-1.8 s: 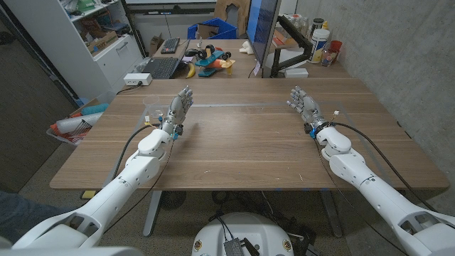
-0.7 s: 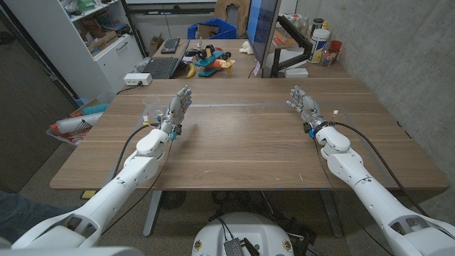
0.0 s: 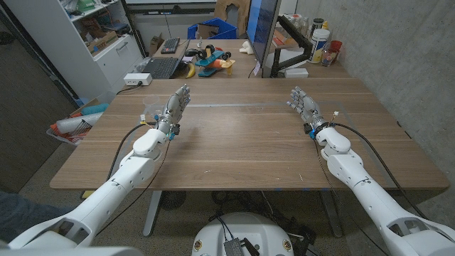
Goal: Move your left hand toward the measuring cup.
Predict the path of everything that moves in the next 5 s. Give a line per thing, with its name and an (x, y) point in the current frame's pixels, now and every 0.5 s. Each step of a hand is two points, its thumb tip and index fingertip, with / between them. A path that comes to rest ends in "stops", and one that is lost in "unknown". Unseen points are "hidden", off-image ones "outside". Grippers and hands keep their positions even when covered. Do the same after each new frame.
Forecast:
left robot hand: (186, 84)/(188, 88) (183, 83)/(185, 87) (181, 82)/(182, 86) (178, 82)/(179, 85) (177, 80)/(176, 82) (175, 79)/(174, 80) (173, 78)/(171, 77) (171, 77)/(168, 75) (171, 76)/(166, 74) (172, 76)/(164, 72) (169, 76)/(161, 72)

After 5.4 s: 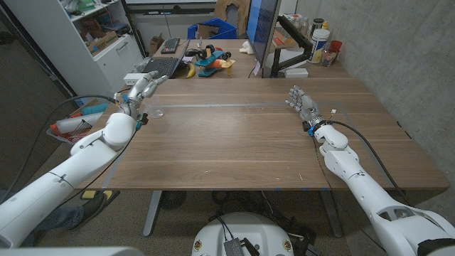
left robot hand: (167, 77)/(158, 71) (165, 78)/(154, 73) (162, 80)/(152, 74) (160, 81)/(149, 75) (159, 82)/(147, 76) (159, 82)/(147, 76) stops

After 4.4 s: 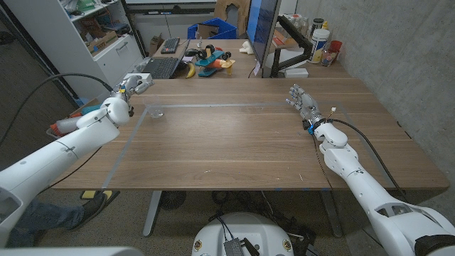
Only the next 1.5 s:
robot's left hand: (148, 80) (150, 81) (154, 83) (156, 85)

